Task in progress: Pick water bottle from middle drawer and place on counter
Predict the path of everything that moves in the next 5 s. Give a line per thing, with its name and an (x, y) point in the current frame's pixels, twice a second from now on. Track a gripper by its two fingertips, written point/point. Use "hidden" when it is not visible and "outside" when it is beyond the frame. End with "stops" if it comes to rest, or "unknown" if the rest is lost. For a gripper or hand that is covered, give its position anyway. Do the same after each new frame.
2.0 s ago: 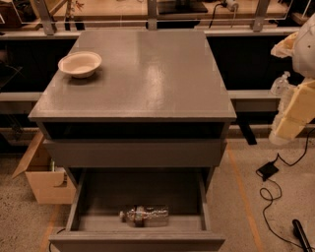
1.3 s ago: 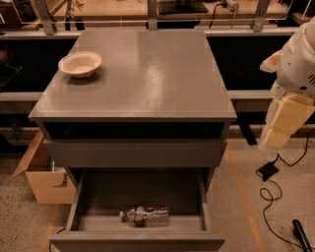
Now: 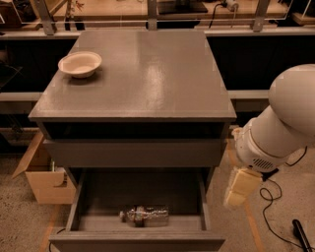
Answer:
robot gripper with yellow fingers: (228, 205)/(233, 132) (224, 214)/(233, 144) (212, 223)/(223, 156) (196, 231)/(207, 168) (181, 239)/(192, 181) (180, 237)/(191, 182) (180, 235)/(190, 184) (174, 231)/(185, 184) (166, 227)/(177, 183) (163, 223)/(174, 181) (159, 221)/(170, 182)

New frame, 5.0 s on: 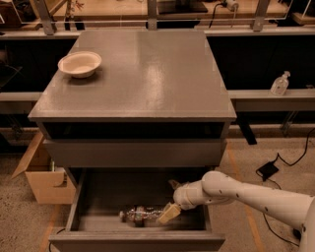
clear plastic water bottle: (145, 215) (145, 215) (145, 214) (144, 212) (143, 211) (142, 210) (143, 207) (147, 200) (149, 197) (156, 187) (164, 175)
robot gripper with yellow fingers: (159, 221)/(170, 182) (155, 224)/(164, 183) (152, 224)/(158, 188) (149, 222)/(153, 195) (145, 220)/(148, 202) (146, 217)/(148, 201) (149, 216)/(150, 199) (154, 210)/(155, 191) (155, 207)/(157, 188) (162, 197)/(164, 176) (171, 186)/(173, 163)

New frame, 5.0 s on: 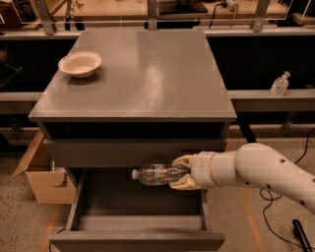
clear plastic water bottle: (164, 175) (164, 169) (165, 153) (162, 144) (158, 134) (157, 125) (158, 114) (161, 92) (165, 80) (168, 75) (169, 75)
robot gripper with yellow fingers: (171, 186)/(173, 163) (171, 180)/(173, 158) (171, 163)/(173, 141) (169, 154)/(170, 131) (166, 145)/(167, 120) (165, 136)/(166, 110) (165, 127)/(167, 100) (168, 104)/(172, 79) (170, 91)/(175, 69) (171, 84)/(176, 66) (171, 83)/(177, 66)

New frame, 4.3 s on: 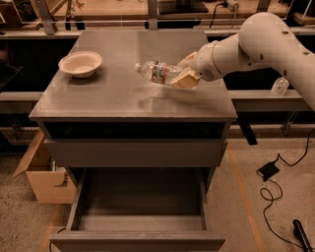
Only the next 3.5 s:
robot gripper with yellow fingers: (171, 84)/(176, 66) (171, 83)/(177, 66) (171, 82)/(178, 66) (171, 83)/(179, 65) (171, 86)/(183, 62) (172, 91)/(189, 56) (174, 92)/(193, 53) (184, 90)/(207, 49)

